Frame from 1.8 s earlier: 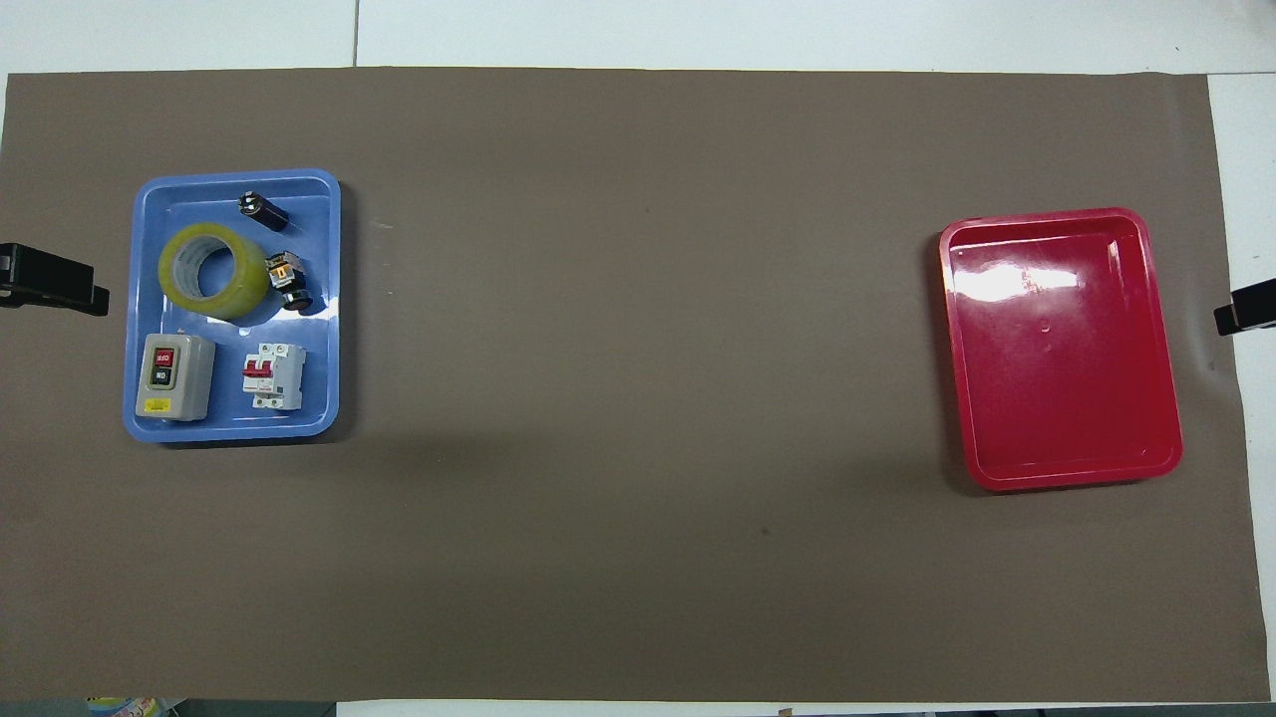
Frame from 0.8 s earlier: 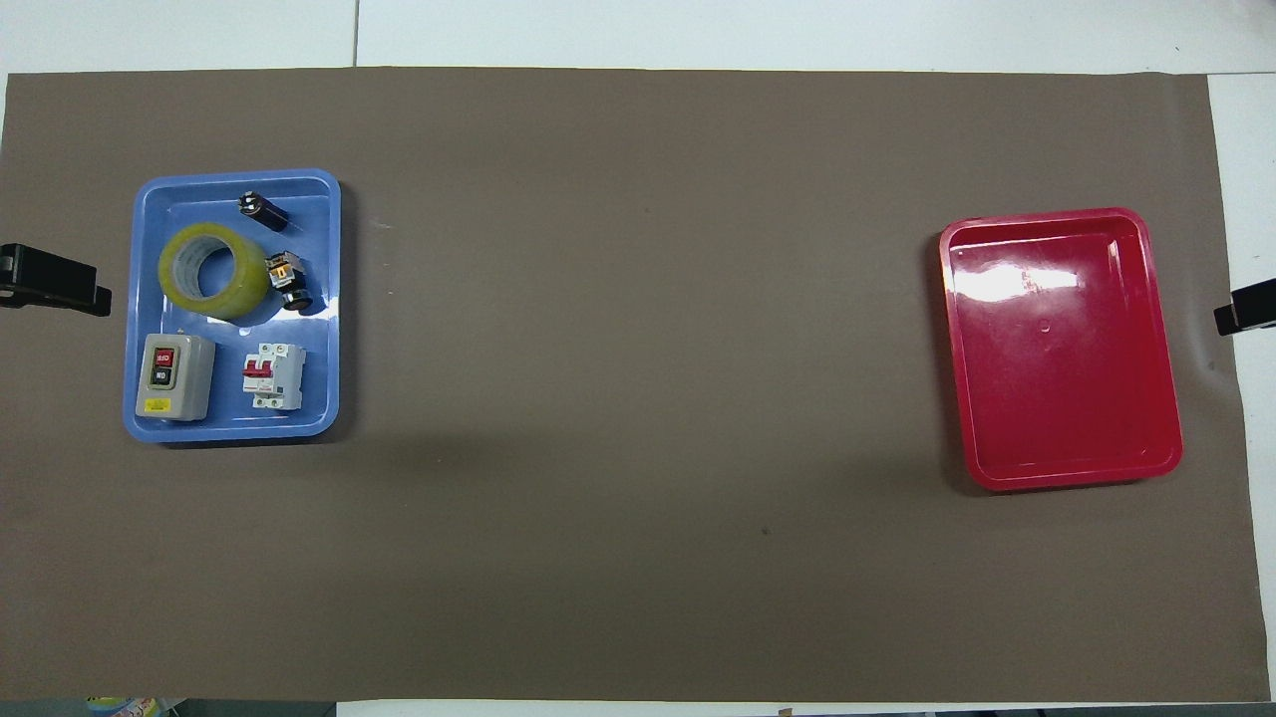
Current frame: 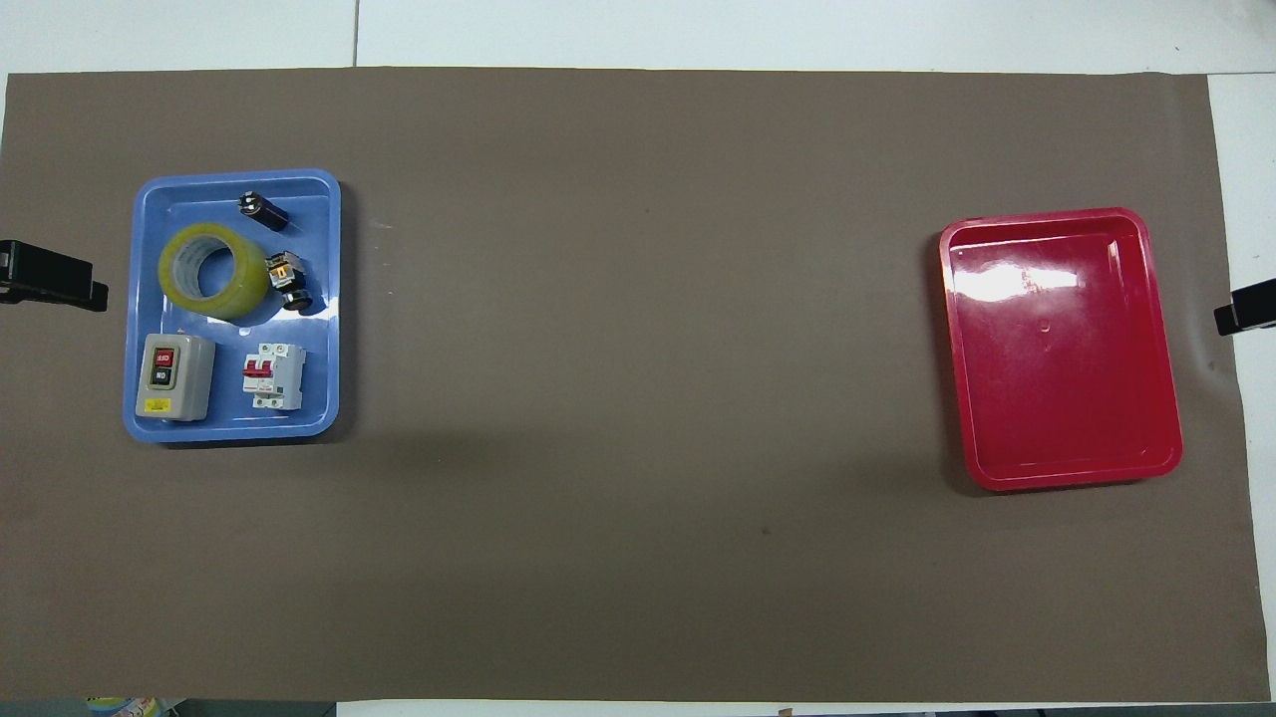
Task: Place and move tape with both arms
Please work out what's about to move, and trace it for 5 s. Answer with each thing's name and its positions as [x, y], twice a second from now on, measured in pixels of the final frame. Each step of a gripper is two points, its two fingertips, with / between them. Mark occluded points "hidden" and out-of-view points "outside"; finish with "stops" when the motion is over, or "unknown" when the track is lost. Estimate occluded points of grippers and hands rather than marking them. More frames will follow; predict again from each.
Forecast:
yellow tape roll: [213, 271] [213, 271] [213, 271] [213, 271] [213, 271] [214, 271] [207, 273] [213, 268] [355, 263] [538, 293] [645, 336]
robot's left gripper: [91, 295]/outside [101, 256]/[1, 264] [165, 224]/[82, 232] [173, 232]/[97, 239] [203, 259]/[132, 266] [211, 279]/[151, 285] [187, 283]/[171, 285] [130, 276]/[112, 278] [329, 265]/[312, 269] [511, 303]/[494, 308] [611, 338]/[595, 342]

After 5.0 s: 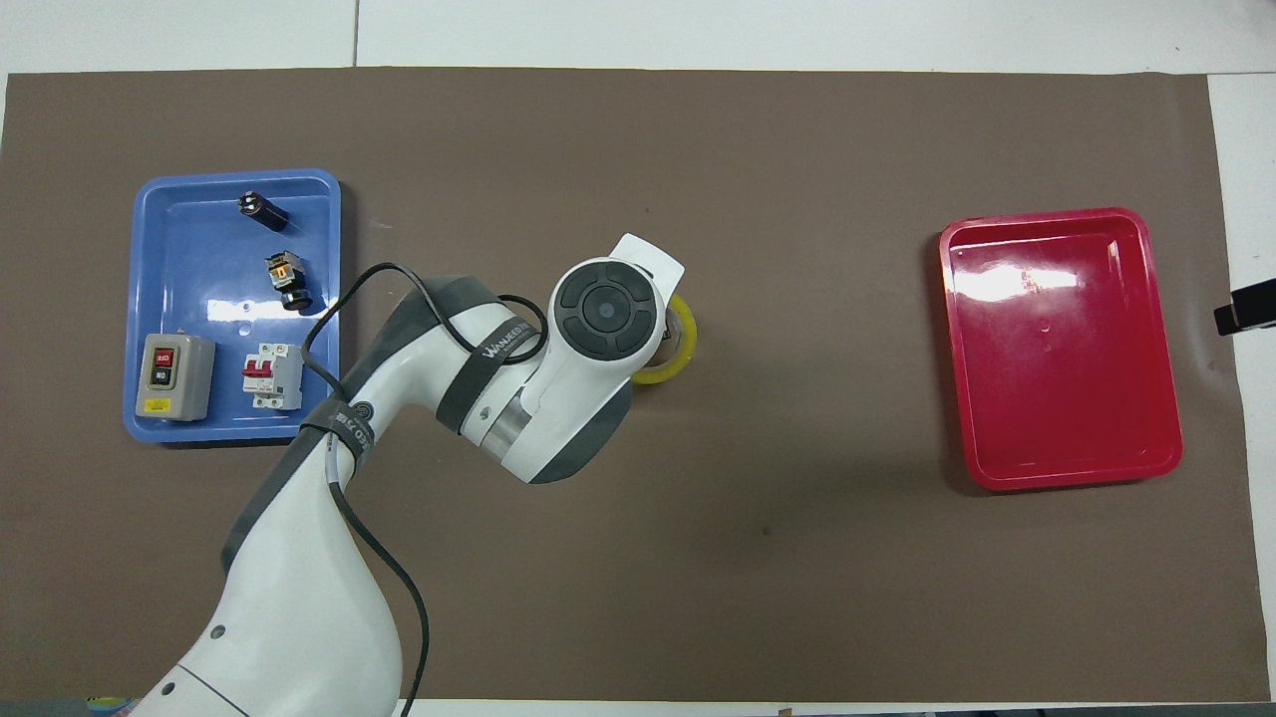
yellow tape roll: [650, 339] [660, 352] [658, 356] [658, 356] [658, 356] [658, 356] [658, 356] [658, 356] [662, 364] [819, 285] [955, 307]
robot's left gripper: [614, 340]/[597, 344] [627, 356]/[612, 360] [645, 353]/[592, 364] [510, 307]/[430, 328] [336, 283]/[248, 298] [145, 288]/[42, 300] [89, 311]/outside stops
robot's right gripper: outside/[1232, 317] outside/[1232, 317] outside/[1230, 323] [1234, 314]/[1130, 331] [892, 294]/[806, 302] [736, 323]/[662, 329] [726, 337]/[656, 346] [724, 347]/[670, 355] [709, 356]/[693, 359] [848, 285]/[831, 287] [1089, 281]/[1071, 284]

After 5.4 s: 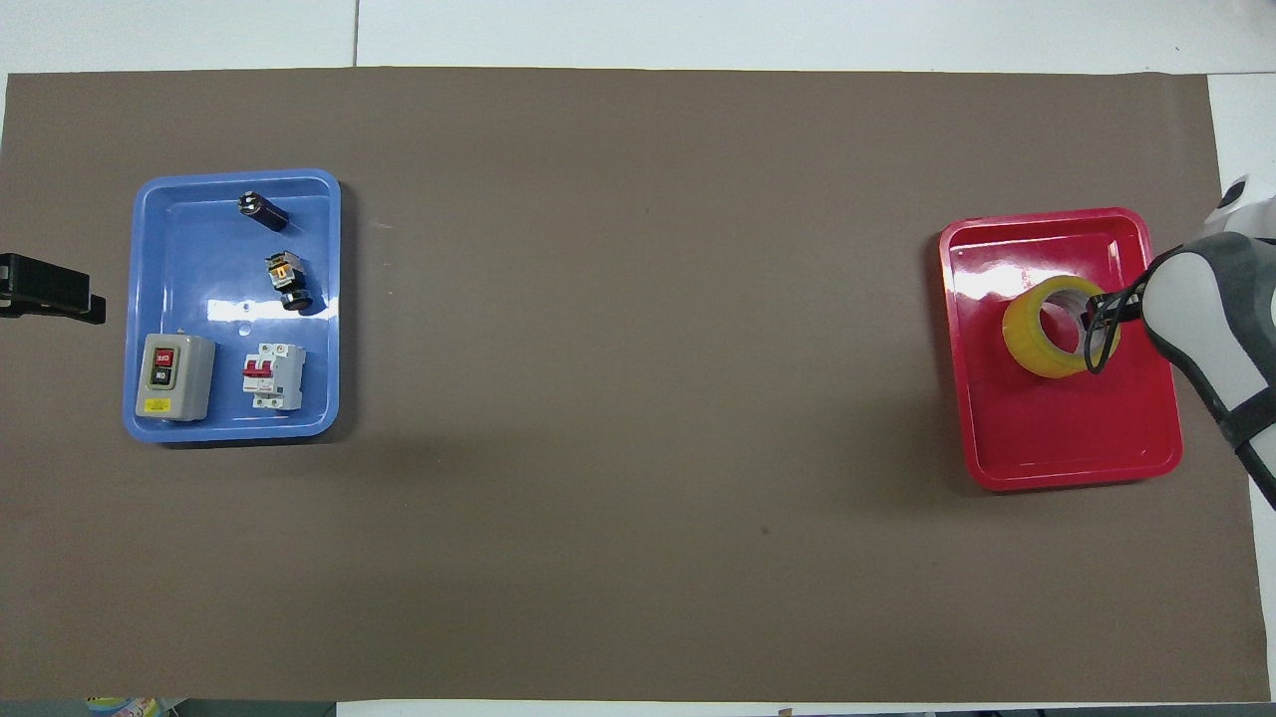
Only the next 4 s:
robot's right gripper: [1110, 312]/[1094, 315] [1103, 329]/[1085, 333] [1141, 305]/[1072, 321] [1189, 278]/[1104, 291] outside/[1210, 327] outside/[1260, 313] outside/[1244, 313] stops

